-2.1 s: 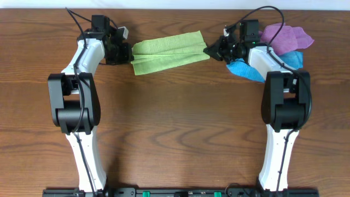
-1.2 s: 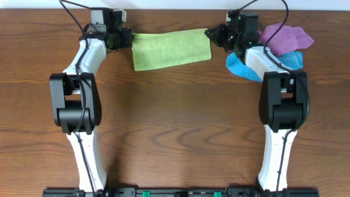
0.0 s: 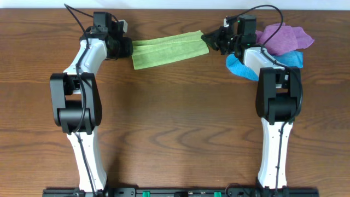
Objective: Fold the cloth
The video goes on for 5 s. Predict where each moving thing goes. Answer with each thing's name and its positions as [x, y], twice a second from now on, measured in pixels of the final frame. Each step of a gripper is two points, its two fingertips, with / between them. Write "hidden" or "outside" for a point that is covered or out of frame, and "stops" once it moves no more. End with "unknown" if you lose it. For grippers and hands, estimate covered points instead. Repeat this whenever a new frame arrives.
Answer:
green cloth: [170, 50] [170, 50] [170, 50] [170, 50] [170, 50] [170, 50] [168, 52] [166, 54] [163, 56] [153, 59] [153, 59]
robot's left gripper: [131, 51]/[132, 50] [124, 49]/[136, 48] [124, 33]/[130, 32] [145, 47]/[145, 47] [142, 53]/[142, 53] [141, 52]/[141, 52] [141, 52]/[141, 52] [137, 51]/[137, 51] [134, 61]/[135, 61] [125, 62]/[125, 62] [125, 62]/[125, 62]
robot's right gripper: [202, 36]/[203, 37] [204, 25]/[207, 31] [207, 24]/[207, 24] [200, 33]/[200, 33] [202, 21]/[202, 21] [197, 37]/[197, 37] [199, 50]/[199, 50] [195, 57]/[195, 57] [192, 59]/[192, 59] [177, 64]/[184, 63] [202, 36]/[216, 38]

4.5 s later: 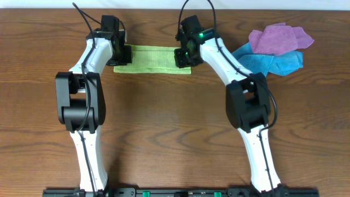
green cloth: [153, 59] [153, 59] [153, 59] [157, 58] [167, 56] [173, 55] [171, 55] [171, 55] [171, 55] [171, 55] [165, 55]
robot's left gripper: [125, 62]/[125, 62] [125, 62]/[125, 62] [125, 62]/[125, 62] [126, 59]/[126, 59] [84, 23]/[85, 23] [80, 24]/[81, 24] [81, 24]/[82, 24] [79, 25]/[89, 23] [121, 48]/[140, 43] [128, 49]/[147, 44] [124, 48]/[143, 43]
robot's right gripper: [177, 64]/[184, 63] [202, 36]/[216, 38] [181, 60]/[191, 64] [185, 60]/[185, 60] [211, 42]/[211, 42] [163, 54]/[163, 54] [159, 54]/[160, 54] [157, 33]/[157, 33] [184, 43]/[184, 43] [169, 59]/[169, 59] [160, 59]/[160, 59]

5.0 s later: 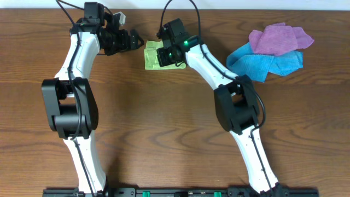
green cloth: [165, 55] [166, 54] [167, 54] [166, 55] [166, 55] [157, 49] [135, 32] [114, 15] [98, 19] [83, 27] [76, 34]
robot's left gripper: [124, 48]/[143, 43] [126, 47]/[144, 42] [139, 57]/[153, 50] [146, 59]/[159, 51] [147, 61]/[159, 53] [150, 63]/[159, 58] [155, 63]/[156, 63] [118, 25]/[118, 24] [43, 7]/[42, 7] [69, 19]/[69, 19] [70, 41]/[70, 40]
robot's right gripper: [160, 59]/[160, 59] [175, 45]/[175, 45] [199, 38]/[199, 38] [194, 53]/[194, 53] [180, 55]/[180, 55] [177, 55]/[177, 55] [173, 57]/[173, 57] [196, 37]/[196, 37] [193, 28]/[193, 28] [188, 29]/[188, 29] [188, 29]/[188, 29]

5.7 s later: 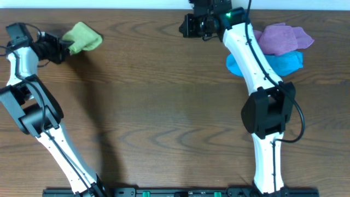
green cloth: [83, 38] [78, 36] [74, 35] [73, 37] [73, 37] [73, 38] [74, 41] stops
robot's left gripper: [73, 42]/[73, 42] [63, 30]/[63, 30] [74, 49]/[67, 27] [41, 40]/[44, 14] [64, 18]/[64, 17] [74, 42]/[74, 42] [74, 53]/[75, 53] [74, 41]/[74, 41] [64, 41]/[67, 40] [42, 7]/[75, 1] [30, 34]/[74, 33]
robot's right gripper: [180, 29]/[180, 29] [179, 29]/[179, 29] [179, 27]/[179, 27] [178, 26]/[178, 26] [178, 26]/[178, 26] [178, 27]/[178, 27] [178, 26]/[178, 26] [178, 25]/[178, 25] [173, 27]/[194, 23] outside [206, 15]/outside

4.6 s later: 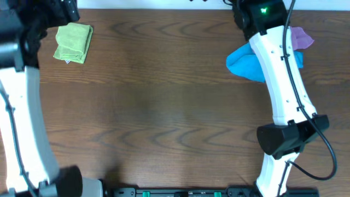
robot's left gripper: [39, 3]/outside [26, 50]/[72, 49] [32, 71]/[77, 70] [62, 119]/[97, 115] [62, 125]/[95, 119] [83, 127]/[110, 122] [86, 125]/[112, 119] stops
robot's right gripper: outside [211, 31]/[242, 3] [222, 69]/[256, 37] [219, 108]/[244, 82] [222, 130]/[245, 105] [222, 130]/[245, 105] [222, 130]/[245, 105] [222, 130]/[245, 105] [226, 117]/[250, 93] [232, 124]/[260, 106] [232, 132]/[258, 117]

